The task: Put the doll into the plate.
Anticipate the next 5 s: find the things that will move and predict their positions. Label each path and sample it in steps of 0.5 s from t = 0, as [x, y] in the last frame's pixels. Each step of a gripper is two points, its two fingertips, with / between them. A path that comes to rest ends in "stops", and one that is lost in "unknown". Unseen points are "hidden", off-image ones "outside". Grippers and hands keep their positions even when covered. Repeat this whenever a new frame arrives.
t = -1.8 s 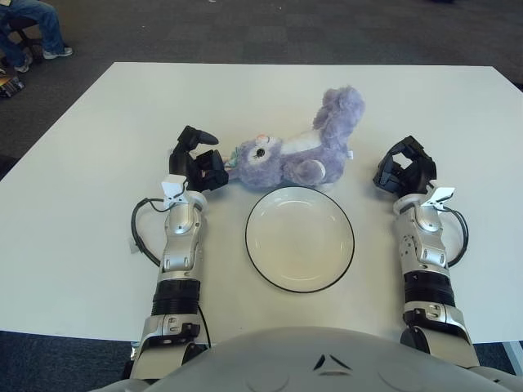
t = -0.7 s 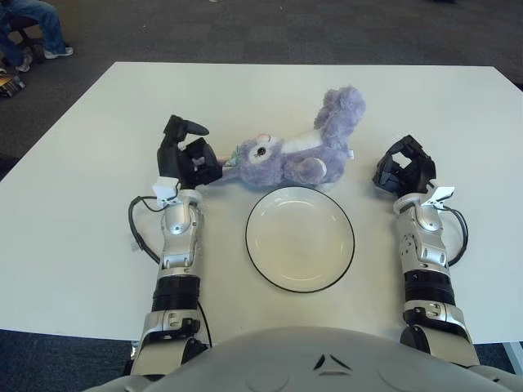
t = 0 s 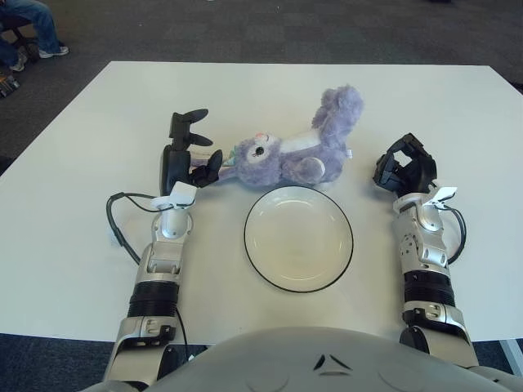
left gripper: [220, 150]/[208, 111] [227, 157]/[195, 98] [232, 161]/[190, 87] [236, 165]/[204, 85] [243, 173]/[225, 92] [245, 178]/[237, 98] [246, 182]/[249, 105] [246, 185]/[256, 111] [243, 184]/[257, 114] [245, 181]/[262, 111] [252, 179]/[269, 106]

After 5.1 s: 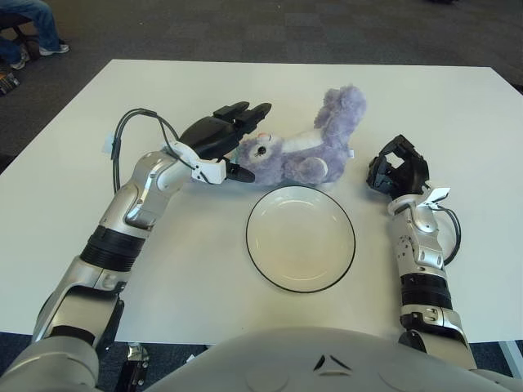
purple plush bunny doll: [294, 152] [294, 152] [294, 152] [294, 152] [294, 151] [296, 151] [300, 149] [304, 147] [309, 144] stops
left gripper: [254, 178]/[270, 105] [261, 180]/[278, 102] [261, 187]/[281, 113] [256, 197]/[281, 129] [255, 195]/[283, 131] [258, 193]/[286, 130] [267, 190]/[291, 127] [276, 187]/[296, 125] [285, 183]/[300, 123] [290, 180]/[302, 124] [286, 178]/[301, 127]

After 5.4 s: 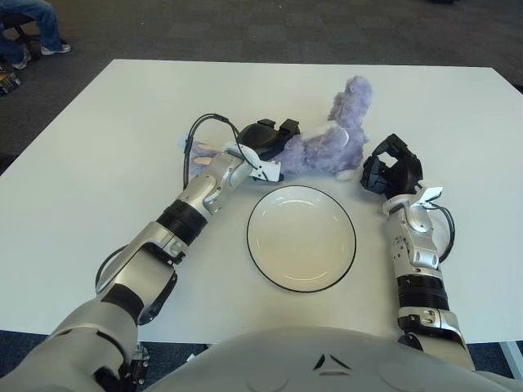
purple plush bunny doll: [308, 143] [308, 147] [308, 147] [308, 147] [300, 142] [293, 137] [288, 130] [293, 135] [298, 164] [298, 202] [299, 213]
left gripper: [284, 176]/[299, 130] [281, 176]/[299, 135] [279, 176]/[299, 135] [279, 176]/[298, 135] [272, 172]/[290, 129] [264, 167]/[281, 123] [257, 163]/[274, 116] [258, 172]/[277, 119] [254, 199]/[282, 145] [251, 228]/[283, 178] [251, 238]/[284, 190]

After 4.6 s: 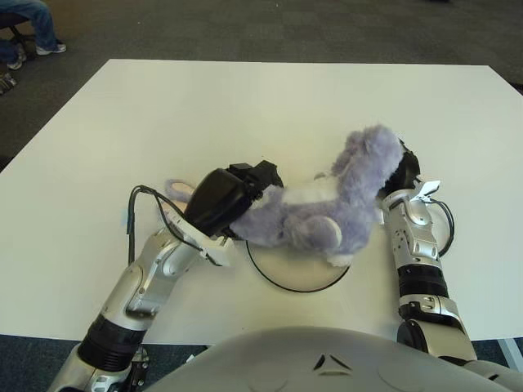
purple plush bunny doll: [298, 209] [299, 214] [299, 217] [298, 218] [298, 218] [292, 223] [296, 234] [303, 243] [292, 241] stops
white plate with dark rim: [300, 239] [300, 239] [300, 239] [301, 238] [302, 237] [299, 239] [297, 241] [296, 243] [292, 246] stops
left gripper: [251, 234]/[283, 185] [251, 239]/[284, 191] [252, 246]/[285, 196] [256, 253]/[285, 195] [261, 261]/[284, 194] [253, 266]/[283, 192] [231, 255]/[277, 191] [211, 237]/[249, 192] [209, 237]/[234, 210] [155, 190]/[204, 145] [125, 151]/[160, 108]

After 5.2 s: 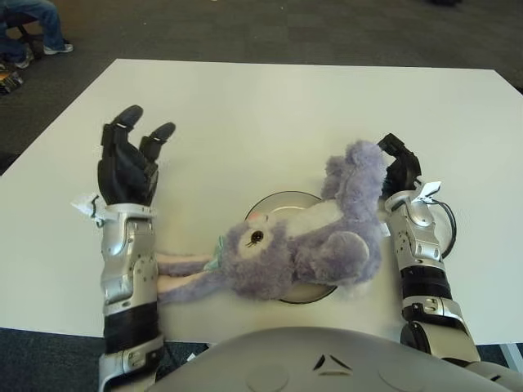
left gripper: [123, 140]/[140, 107] [120, 131]/[126, 116] [139, 138]/[146, 126] [158, 146]/[166, 136] [173, 151]/[180, 143] [184, 155]/[190, 147] [191, 157]/[196, 149] [192, 157]/[197, 150] [193, 158]/[198, 150] [192, 157]/[196, 149] [190, 155]/[193, 147]

